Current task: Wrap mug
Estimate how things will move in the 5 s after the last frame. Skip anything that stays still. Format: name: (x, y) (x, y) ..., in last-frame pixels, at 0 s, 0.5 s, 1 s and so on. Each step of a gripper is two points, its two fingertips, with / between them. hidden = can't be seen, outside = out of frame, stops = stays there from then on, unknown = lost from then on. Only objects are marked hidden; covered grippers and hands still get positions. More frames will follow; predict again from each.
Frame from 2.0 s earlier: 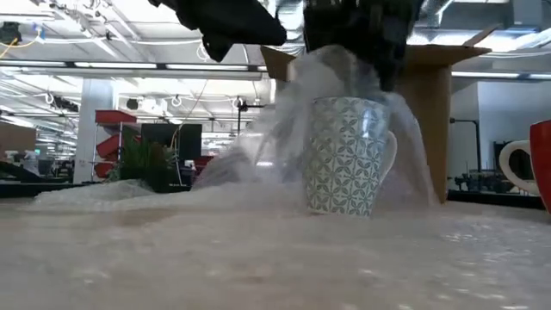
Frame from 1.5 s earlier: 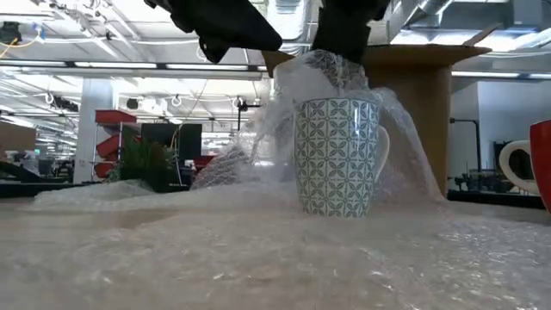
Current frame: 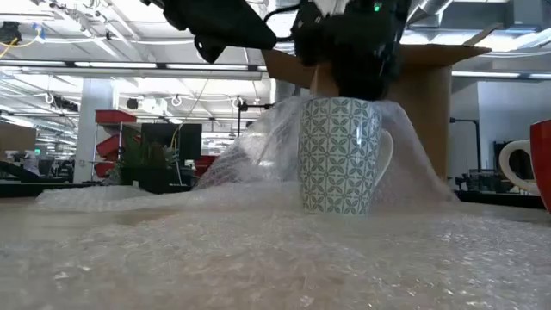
bubble wrap sheet: (322, 227) (324, 227) (326, 226) (327, 226) (327, 226) (327, 226) (327, 226) (321, 194) (306, 116) (331, 112) (331, 126)
left gripper: (275, 46)/(272, 40) (273, 49)/(271, 43) (272, 52)/(270, 46) (270, 55)/(269, 49) (255, 60)/(254, 53) (244, 64)/(245, 57) (246, 66)/(247, 59) (250, 59)/(251, 52) (263, 40)/(262, 33) (272, 60)/(271, 53) (257, 59)/(259, 52)
right gripper: (346, 148)/(355, 148) (356, 103)/(364, 104) (366, 58)/(373, 59) (385, 11)/(392, 12) outside outside (529, 172)/(549, 181) (511, 166)/(515, 175) (419, 26)/(424, 30) outside (320, 53)/(327, 57)

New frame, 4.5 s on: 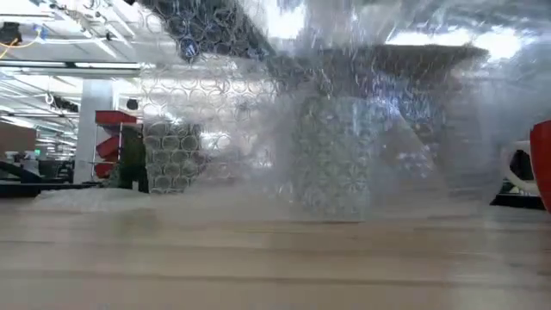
bubble wrap sheet: (331, 112) (331, 126) (331, 135) (331, 137) (334, 140) (347, 143) (356, 142) (357, 141) (355, 145) (345, 155) (339, 158)
left gripper: (272, 60)/(271, 53) (257, 59)/(259, 52) (232, 0)/(229, 0) (253, 41)/(253, 37) (272, 59)/(274, 52) (277, 95)/(279, 89) (276, 125)/(279, 119) (276, 125)/(279, 119) (277, 125)/(280, 119) (278, 122)/(280, 116) (274, 120)/(277, 114)
right gripper: outside (320, 53)/(327, 57) (311, 90)/(319, 92) (312, 102)/(320, 104) (318, 113)/(326, 115) (326, 108)/(335, 110) (348, 66)/(357, 68) outside outside (399, 90)/(408, 93) (396, 108)/(405, 111)

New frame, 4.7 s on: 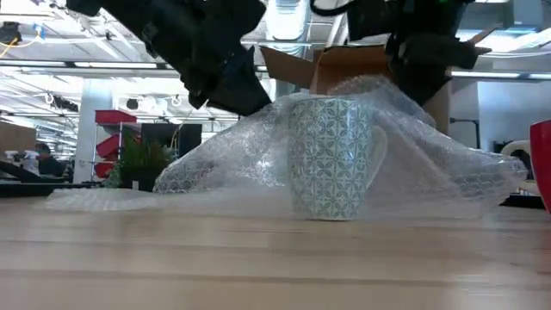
green patterned mug: (332, 158) (332, 158) (332, 158) (332, 158) (332, 158) (332, 158) (337, 157) (341, 157) (344, 156) (347, 156) (349, 156)
bubble wrap sheet: (339, 159) (339, 158) (339, 156) (340, 155) (341, 154) (343, 160) (346, 160) (350, 156) (356, 160) (363, 165) (366, 163)
left gripper: (278, 121)/(281, 115) (271, 119)/(274, 113) (264, 118)/(267, 112) (249, 125)/(253, 120) (228, 138)/(233, 133) (216, 114)/(221, 109) (212, 88)/(216, 81) (211, 83)/(215, 77) stops
right gripper: (403, 112)/(412, 115) (392, 106)/(400, 108) (381, 100)/(389, 102) (363, 90)/(372, 93) (342, 77)/(350, 81) (331, 120)/(339, 122) (334, 130)/(342, 131) (331, 107)/(340, 109) (334, 130)/(343, 131) (341, 155)/(349, 156) (342, 147)/(350, 148)

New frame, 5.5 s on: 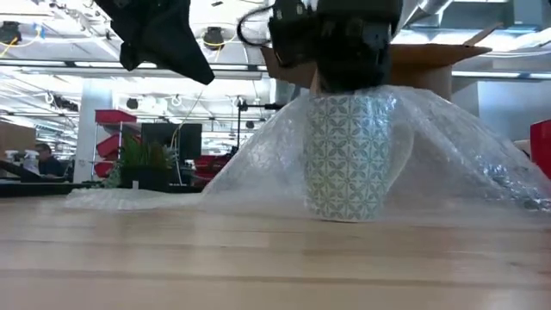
green patterned mug: (351, 157) (350, 157) (352, 157) (353, 157) (355, 158) (356, 158) (357, 158) (357, 158) (359, 158) (362, 158) (367, 157)
bubble wrap sheet: (368, 162) (363, 159) (371, 155) (378, 151) (386, 146) (380, 153) (374, 160) stops
right gripper: (343, 139)/(351, 140) (306, 72)/(313, 77) (319, 74)/(326, 78) (332, 76)/(339, 80) (345, 78)/(352, 81) (342, 77)/(349, 80) (339, 76)/(345, 80) (319, 90)/(326, 93) (350, 158)/(358, 158) (349, 99)/(356, 101) (363, 133)/(371, 134)

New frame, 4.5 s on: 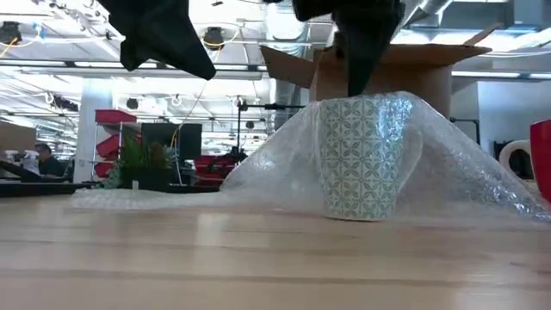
green patterned mug: (362, 158) (367, 157) (366, 157) (361, 157) (360, 157) (366, 157) (365, 157) (359, 157) (373, 147) (404, 147) (415, 152)
bubble wrap sheet: (371, 164) (372, 162) (371, 162) (369, 164) (372, 164) (371, 163) (366, 163) (351, 162) (353, 152) (375, 150) (382, 154)
left gripper: (210, 79)/(215, 73) (211, 79)/(216, 73) (212, 78)/(217, 72) (212, 77)/(217, 71) (211, 77)/(216, 71) (212, 77)/(217, 71) (211, 77)/(216, 71) (211, 77)/(216, 71) (219, 68)/(223, 61) (225, 60)/(230, 53) (226, 59)/(230, 53)
right gripper: (349, 99)/(356, 101) (363, 133)/(371, 134) (369, 136)/(378, 137) (353, 113)/(362, 114) (339, 135)/(348, 136) (347, 120)/(355, 121) (343, 73)/(349, 73) (361, 143)/(353, 130) (404, 156)/(365, 136) (451, 130)/(389, 115) (431, 84)/(397, 85)

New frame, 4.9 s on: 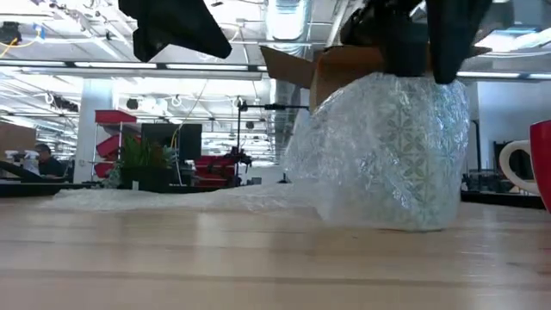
green patterned mug: (418, 152) (405, 152) (405, 154) (407, 153) (409, 152) (401, 152) (409, 152) (413, 152) (414, 152) (433, 152) (447, 152)
bubble wrap sheet: (385, 153) (369, 157) (369, 161) (381, 157) (393, 152) (388, 153) (402, 154) (416, 154) (423, 153) (435, 153) (444, 153)
right gripper: (444, 83)/(405, 86) (377, 90)/(364, 81) (389, 157)/(377, 138) (385, 124)/(373, 113) (381, 92)/(368, 88) (407, 143)/(387, 124) (437, 144)/(406, 126) (399, 91)/(385, 81) (355, 88)/(366, 81) (360, 98)/(378, 93) (394, 99)/(404, 92)

